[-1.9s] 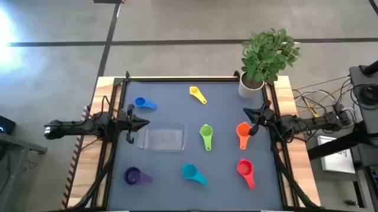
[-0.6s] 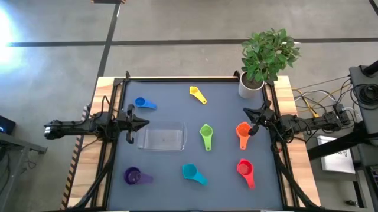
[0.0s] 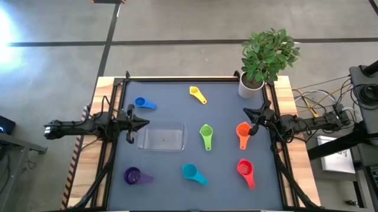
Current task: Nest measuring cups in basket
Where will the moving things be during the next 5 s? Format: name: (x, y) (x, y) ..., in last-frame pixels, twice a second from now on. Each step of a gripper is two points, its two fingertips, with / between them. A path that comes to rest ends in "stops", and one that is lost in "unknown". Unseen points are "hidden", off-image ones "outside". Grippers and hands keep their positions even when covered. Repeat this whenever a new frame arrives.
robot's left gripper: (150, 122)/(150, 122) (150, 122)/(150, 122) (149, 121)/(149, 121) (149, 121)/(149, 121) (148, 118)/(148, 119) (164, 106)/(165, 115) (193, 108)/(193, 117) (213, 116)/(213, 125) (230, 128)/(228, 137) (239, 133)/(237, 141) (243, 131)/(241, 138)

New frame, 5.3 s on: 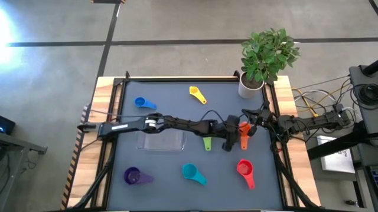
orange measuring cup: (244, 134) (239, 135) (232, 133) (214, 128) (190, 131) (172, 137) (165, 142) (165, 140) (165, 138) (166, 133) (167, 125)
robot's left gripper: (244, 132)/(242, 139) (239, 136)/(239, 136) (228, 139)/(228, 139) (210, 132)/(210, 132) (186, 135)/(186, 135) (168, 145)/(168, 145) (165, 150)/(165, 150) (165, 148)/(165, 148) (166, 145)/(166, 145) (167, 142)/(167, 142) (168, 129)/(168, 129)
robot's right gripper: (241, 112)/(241, 112) (241, 112)/(241, 112) (241, 112)/(241, 112) (241, 112)/(241, 112) (241, 112)/(241, 112) (241, 112)/(241, 112) (242, 110)/(242, 110) (232, 117)/(232, 116) (210, 129)/(210, 127) (198, 134)/(198, 126) (191, 142)/(190, 134)

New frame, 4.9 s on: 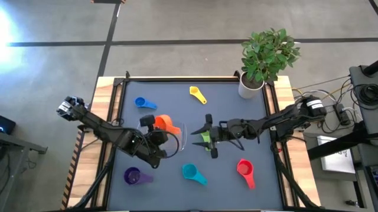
orange measuring cup: (167, 124) (171, 127) (169, 132) (153, 152) (139, 169) (141, 174) (141, 174) (140, 174) (140, 173) (143, 172) (150, 169)
purple measuring cup: (137, 176) (137, 176) (137, 176) (137, 176) (137, 176) (137, 176) (137, 176) (137, 176) (138, 177) (142, 175) (149, 170)
robot's left gripper: (168, 131)/(168, 131) (171, 132)/(171, 132) (171, 135)/(171, 135) (145, 163)/(145, 163) (137, 180)/(137, 180) (136, 184)/(136, 184) (136, 182)/(136, 182) (136, 183)/(136, 184) (131, 180)/(132, 187) (135, 180)/(136, 188) (140, 184)/(141, 185)
robot's right gripper: (192, 142)/(191, 134) (188, 134)/(188, 126) (188, 134)/(188, 127) (190, 133)/(190, 125) (201, 130)/(200, 122) (222, 125)/(221, 117) (227, 124)/(226, 116) (227, 124)/(226, 116) (227, 124)/(226, 117) (227, 125)/(225, 117) (229, 128)/(227, 121)

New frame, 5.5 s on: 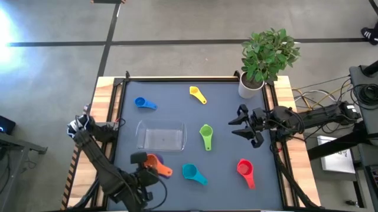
orange measuring cup: (157, 165) (175, 138) (193, 112) (199, 101) (203, 101) (203, 102) (202, 102) stops
purple measuring cup: (157, 165) (174, 140) (191, 114) (198, 104) stops
robot's left gripper: (156, 172)/(156, 172) (175, 147)/(175, 148) (190, 117)/(190, 117) (197, 107)/(197, 107) (202, 107)/(202, 107) (202, 108)/(202, 108) (201, 108)/(201, 108) (201, 109)/(201, 109) (201, 108)/(202, 111) (201, 110)/(201, 111) (197, 107)/(197, 107)
robot's right gripper: (232, 131)/(229, 124) (225, 125)/(225, 117) (227, 120)/(230, 113) (221, 119)/(224, 111) (209, 115)/(216, 101) (203, 110)/(210, 97) (204, 107)/(207, 100) (205, 106)/(207, 102) (206, 105)/(207, 102) (207, 105)/(208, 104) (205, 112)/(208, 105)

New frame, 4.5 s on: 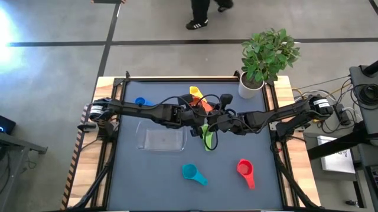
orange measuring cup: (201, 105) (200, 102) (200, 102) (202, 104) (203, 105) (210, 106) (219, 108) (226, 110) (228, 115) (231, 119) (232, 121)
purple measuring cup: (201, 106) (200, 104) (200, 104) (202, 105) (202, 105) (209, 107) (218, 109) (226, 112) (228, 116) (230, 120) (232, 122)
robot's left gripper: (201, 110)/(201, 111) (197, 107)/(197, 107) (199, 107)/(199, 107) (202, 110)/(202, 110) (202, 110)/(202, 110) (201, 109)/(203, 114) (196, 116)/(198, 122) (187, 118)/(189, 123) (178, 109)/(180, 113) (181, 115)/(182, 119) (172, 123)/(172, 127)
robot's right gripper: (207, 105)/(208, 104) (205, 112)/(208, 105) (207, 113)/(210, 105) (207, 111)/(210, 103) (208, 108)/(210, 104) (210, 107)/(211, 102) (226, 110)/(228, 106) (234, 119)/(236, 115) (235, 125)/(238, 122) (233, 129)/(238, 123) (236, 149)/(240, 144)

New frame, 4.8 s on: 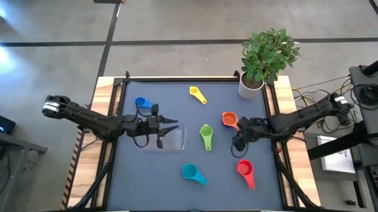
red measuring cup: (246, 173) (246, 173) (246, 173) (239, 159) (234, 138) (234, 121) stops
robot's left gripper: (178, 122)/(179, 125) (168, 123)/(168, 127) (168, 120)/(169, 123) (169, 119)/(169, 123) (169, 119)/(169, 123) (168, 114)/(168, 118) stops
robot's right gripper: (233, 139)/(237, 134) (242, 163)/(246, 157) (245, 164)/(249, 159) (240, 160)/(240, 160) (233, 119)/(233, 119) (233, 110)/(233, 110) (229, 108)/(229, 108) (230, 108)/(230, 107) (229, 110)/(229, 106) stops

